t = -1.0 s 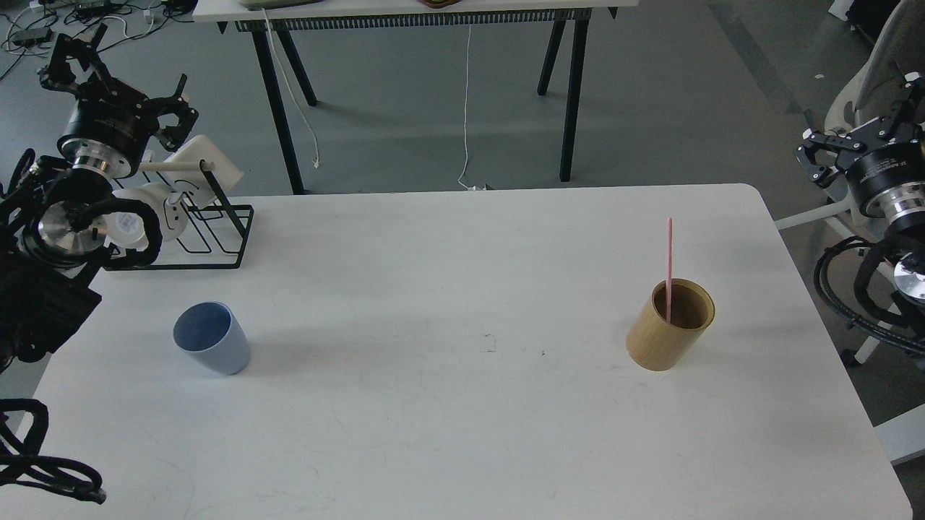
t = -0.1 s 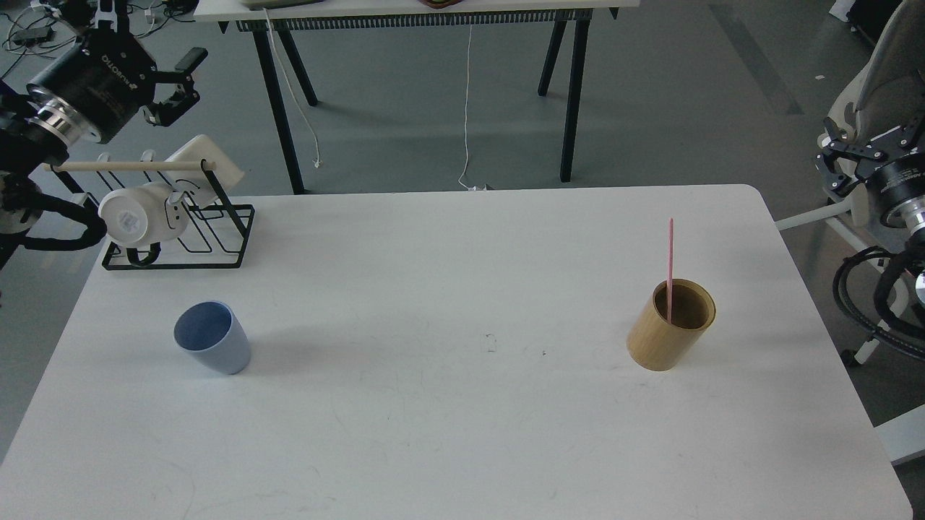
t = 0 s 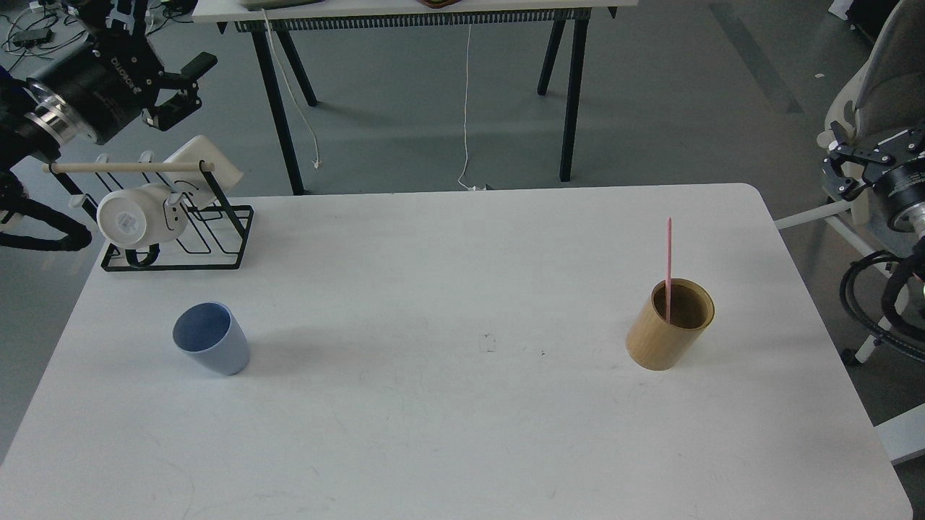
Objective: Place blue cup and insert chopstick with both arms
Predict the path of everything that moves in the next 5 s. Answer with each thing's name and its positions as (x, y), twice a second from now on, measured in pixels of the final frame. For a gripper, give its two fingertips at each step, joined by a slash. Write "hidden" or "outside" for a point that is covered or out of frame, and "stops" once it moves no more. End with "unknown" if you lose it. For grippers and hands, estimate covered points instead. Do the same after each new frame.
blue cup: (212, 338) (212, 338) (212, 338) (212, 338) (208, 339) (259, 283) (415, 293) (468, 322) (465, 328) stops
robot's left gripper: outside/(213, 64) (180, 145)/(149, 169) (163, 267)/(118, 271) (183, 308)/(157, 305) (173, 323)/(170, 323) (242, 253)/(242, 253) (426, 267)/(425, 267) (457, 303)/(451, 295) (466, 270)/(448, 250) (456, 84)/(417, 104) outside/(380, 51)
robot's right gripper: (924, 76)/(843, 119) outside/(858, 113) outside/(863, 110) outside/(864, 114) outside/(865, 114) outside/(877, 105) outside/(894, 75) outside/(910, 80) outside outside/(911, 96) (828, 65)/(824, 121)

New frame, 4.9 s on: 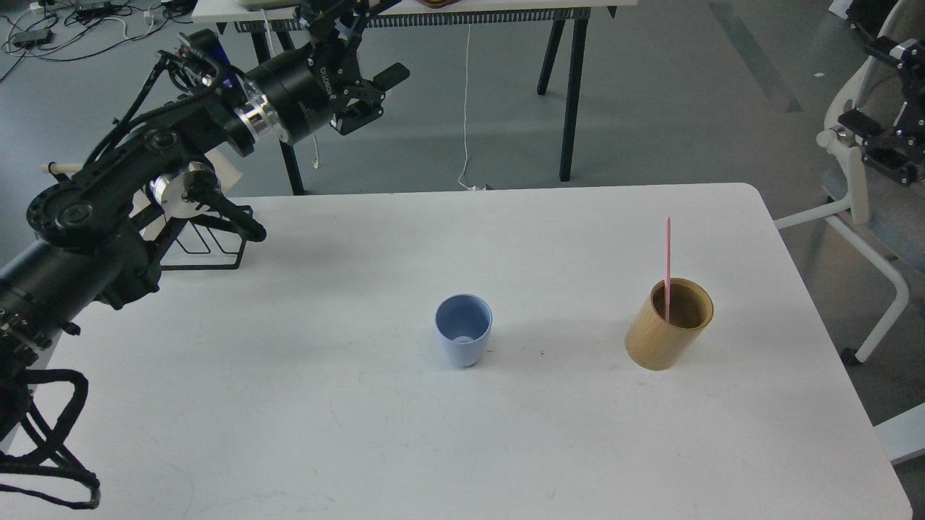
pink chopstick: (669, 287) (669, 287) (669, 287) (669, 287) (690, 265) (711, 224) (615, 238) (518, 254) (474, 282) (477, 296) (480, 296)
robot's left gripper: outside/(398, 69) (140, 21)/(210, 72) (153, 43)/(222, 87) (161, 48)/(228, 93) (149, 46)/(217, 91) (122, 46)/(193, 91) (147, 57)/(211, 105) (154, 60)/(217, 108) (152, 60)/(216, 107) (151, 57)/(215, 105) (157, 54)/(222, 100)
robot's right gripper: (855, 51)/(837, 114) (732, 130)/(766, 145) (663, 252)/(693, 245) (648, 266)/(658, 263) (660, 258)/(660, 258) (704, 161)/(704, 161) (527, 144)/(527, 144) (472, 227)/(472, 227) (459, 244)/(474, 238) (497, 121)/(540, 114) outside/(664, 16)

